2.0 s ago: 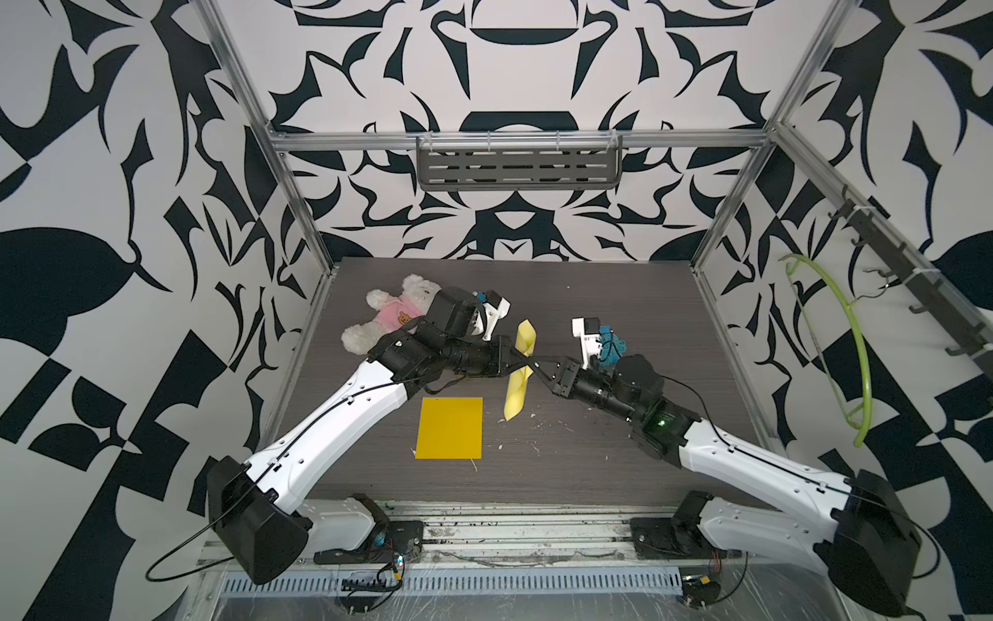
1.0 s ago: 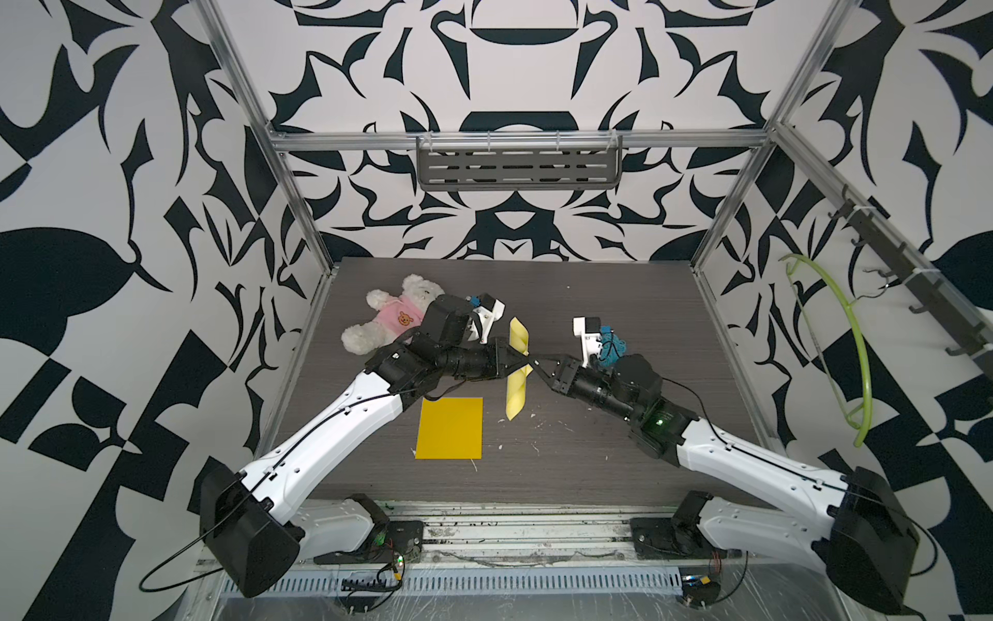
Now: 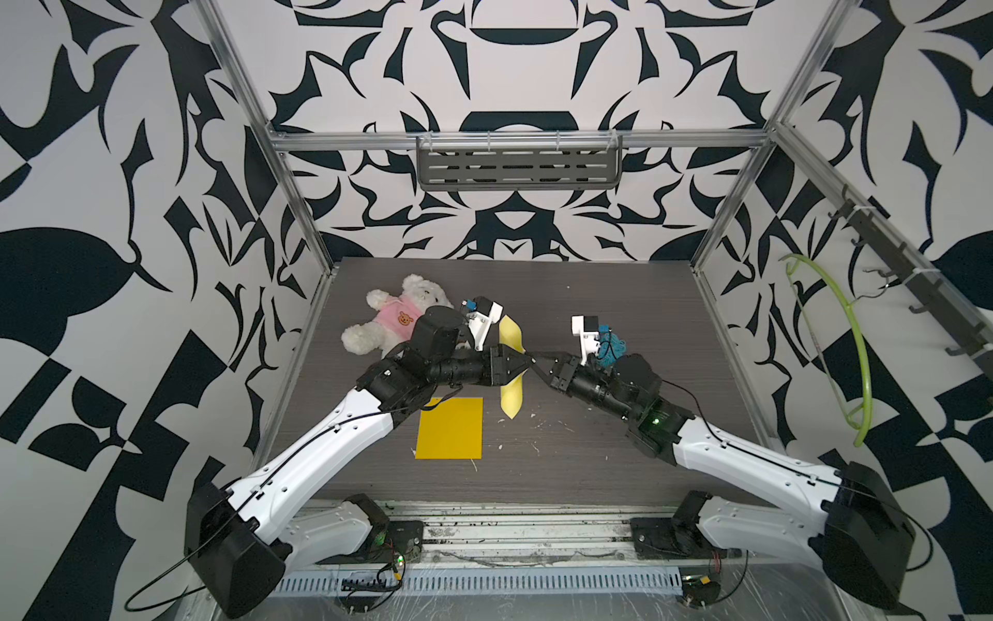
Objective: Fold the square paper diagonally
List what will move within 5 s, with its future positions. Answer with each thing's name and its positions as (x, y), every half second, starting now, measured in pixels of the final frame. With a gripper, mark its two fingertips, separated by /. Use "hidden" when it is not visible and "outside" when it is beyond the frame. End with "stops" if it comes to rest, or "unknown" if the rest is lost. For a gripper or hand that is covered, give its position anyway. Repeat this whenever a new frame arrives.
pale yellow square paper: (512, 368) (507, 369) (513, 382) (529, 409) (543, 427) (544, 430) (542, 432) stops
robot's left gripper: (523, 365)/(533, 366) (517, 366)/(529, 369) (476, 387)/(492, 377) (496, 381)/(496, 381) (520, 407)/(520, 407) (522, 425)/(522, 425) stops
robot's right gripper: (525, 357)/(525, 357) (524, 358)/(524, 358) (538, 350)/(538, 350) (559, 397)/(559, 398) (567, 408)/(567, 408) (570, 412)/(570, 412) (569, 412)/(569, 412) (542, 414)/(542, 414) (527, 416)/(527, 416) (527, 423)/(527, 423) (525, 425)/(525, 425)

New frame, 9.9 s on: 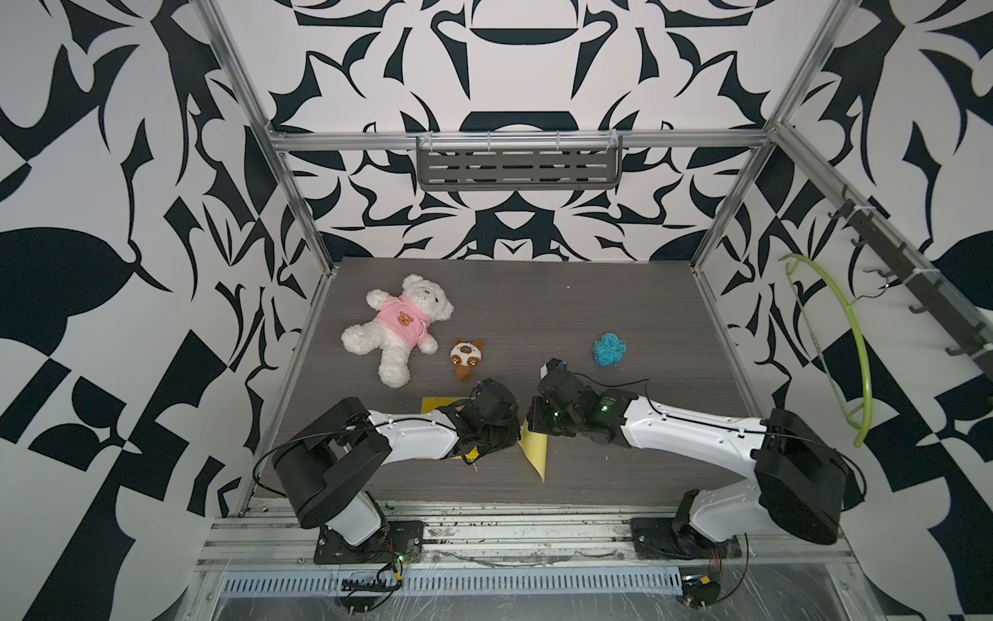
robot's right gripper: (528, 418)/(529, 418) (536, 429)/(536, 429) (546, 437)/(546, 437) (549, 437)/(549, 437) (553, 437)/(553, 437) (560, 437)/(561, 437) (561, 417)/(561, 417) (549, 421)/(549, 421) (553, 422)/(553, 422) (552, 428)/(552, 428) (546, 430)/(549, 430)

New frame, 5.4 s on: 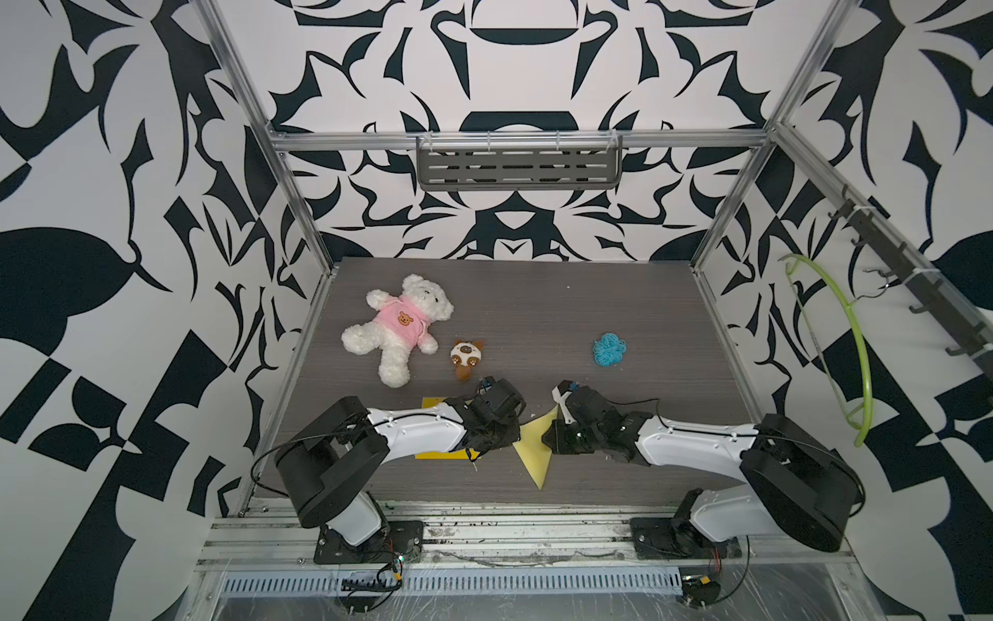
robot's right gripper: (543, 439)/(546, 439) (538, 443)/(540, 443) (538, 443)/(540, 443) (538, 443)/(540, 443) (538, 443)/(540, 443) (537, 443)/(547, 443) (545, 421)/(568, 423) (542, 419)/(556, 426) (539, 425)/(545, 427) stops

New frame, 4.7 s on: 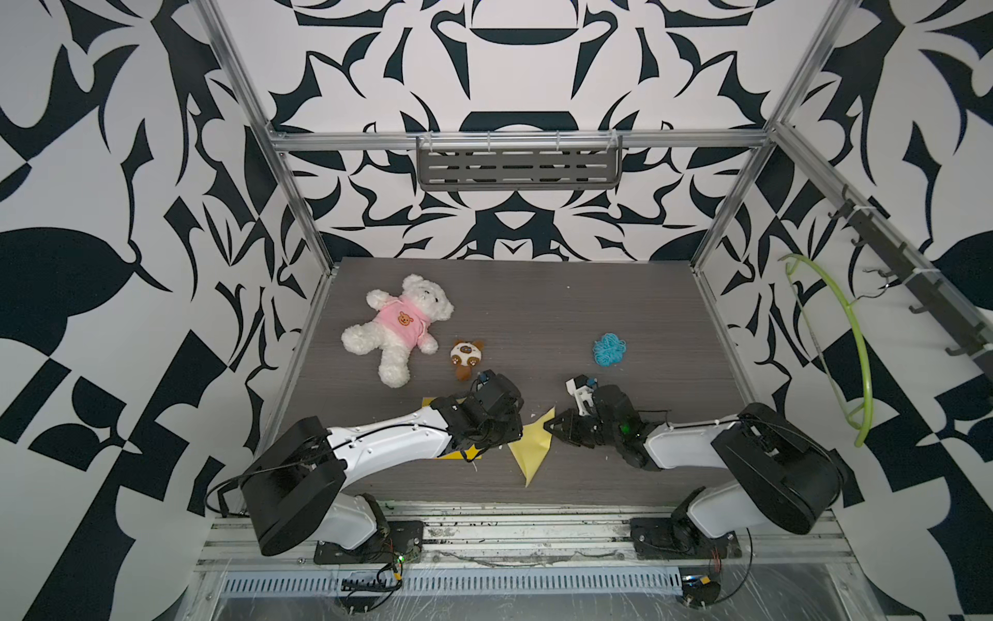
robot's left gripper: (514, 432)/(524, 429) (512, 437)/(524, 432) (525, 439)/(525, 439) (524, 447)/(524, 447) stops
robot's right gripper: (545, 426)/(546, 427) (546, 424)/(547, 425) (547, 423)/(548, 424) (548, 424)/(551, 425) (557, 417)/(572, 420) (552, 447)/(556, 447) (550, 461)/(554, 461) (549, 449)/(552, 449) (545, 456)/(546, 456) (552, 461)/(554, 461) (545, 457)/(547, 457)

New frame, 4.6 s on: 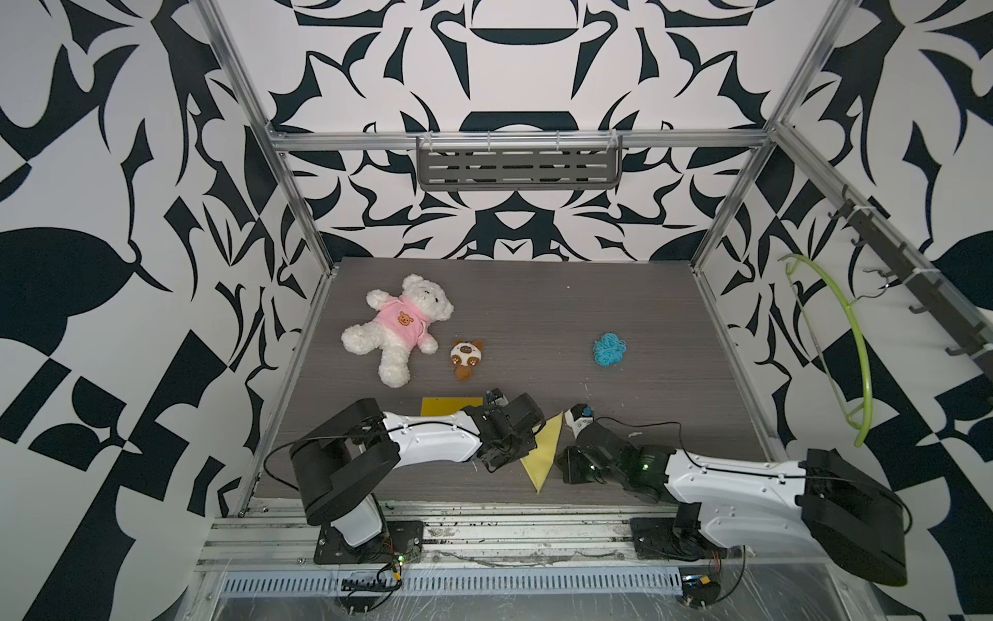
robot's right gripper: (555, 461)/(557, 461) (543, 462)/(545, 462) (542, 472)/(544, 472) (546, 471)/(549, 471) (540, 486)/(543, 485) (542, 487)/(545, 486) (536, 486)/(540, 485) (534, 492)/(537, 491) (525, 483)/(528, 481) (530, 492)/(533, 491) (530, 494)/(532, 493)

